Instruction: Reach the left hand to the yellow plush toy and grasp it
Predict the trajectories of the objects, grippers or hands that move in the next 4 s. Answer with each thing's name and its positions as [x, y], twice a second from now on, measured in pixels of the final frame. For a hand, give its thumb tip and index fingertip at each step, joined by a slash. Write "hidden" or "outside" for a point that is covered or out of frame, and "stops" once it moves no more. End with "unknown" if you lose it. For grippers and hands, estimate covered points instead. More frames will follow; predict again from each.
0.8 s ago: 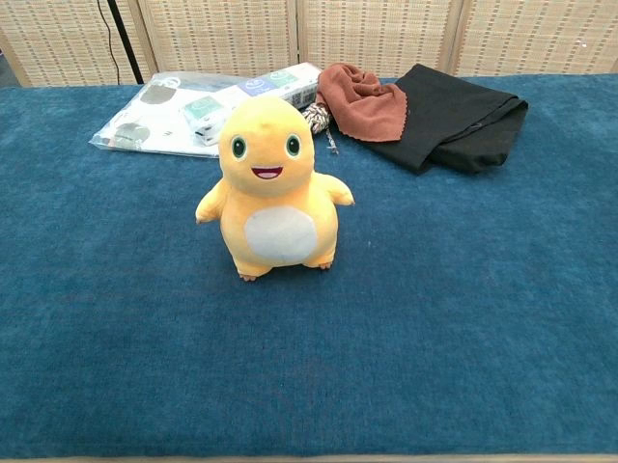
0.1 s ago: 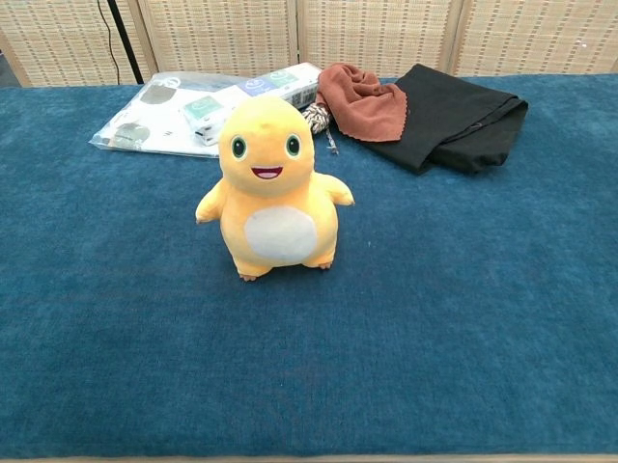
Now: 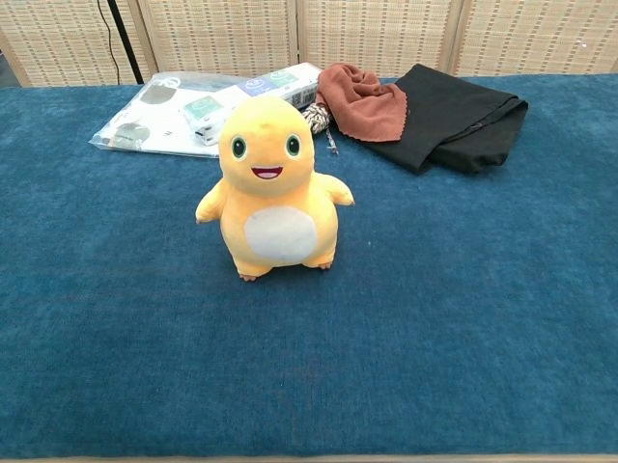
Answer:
left robot hand: outside outside [87, 223]/[107, 178] [160, 228]/[173, 194] [189, 231]/[198, 198] [208, 231]/[213, 196] [209, 231]/[209, 199] [210, 220]/[208, 197] [210, 212]/[209, 193]

